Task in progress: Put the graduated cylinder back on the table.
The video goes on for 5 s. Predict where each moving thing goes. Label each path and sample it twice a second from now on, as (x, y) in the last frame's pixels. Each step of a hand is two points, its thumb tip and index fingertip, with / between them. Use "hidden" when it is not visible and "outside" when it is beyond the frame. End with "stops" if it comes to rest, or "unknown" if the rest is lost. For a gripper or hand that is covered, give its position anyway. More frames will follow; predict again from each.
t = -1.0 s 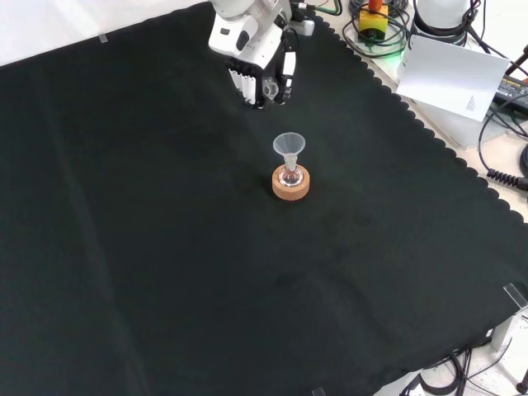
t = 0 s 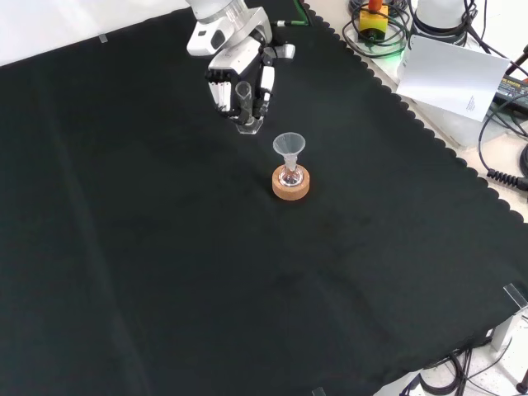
clear graduated cylinder: (247, 109) (228, 119) (219, 126) (216, 136) (213, 145) (210, 154) (211, 155) (210, 155) (206, 155) (202, 156) (200, 156)
five-fingered robot hand: (258, 114)/(239, 117) (239, 128)/(219, 130) (229, 137)/(210, 139) (226, 146)/(207, 146) (222, 155)/(204, 154) (219, 164)/(200, 162) (220, 165)/(202, 163) (219, 163)/(199, 164) (216, 162)/(192, 165) (213, 161)/(179, 164) (216, 155)/(163, 153)

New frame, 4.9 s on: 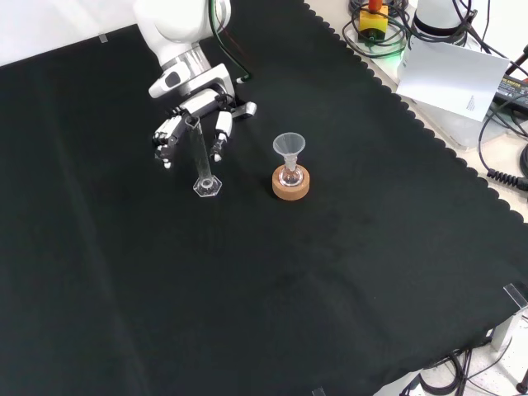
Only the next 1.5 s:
five-fingered robot hand: (214, 158)/(163, 157) (220, 140)/(163, 136) (232, 112)/(169, 104) (244, 87)/(180, 75)

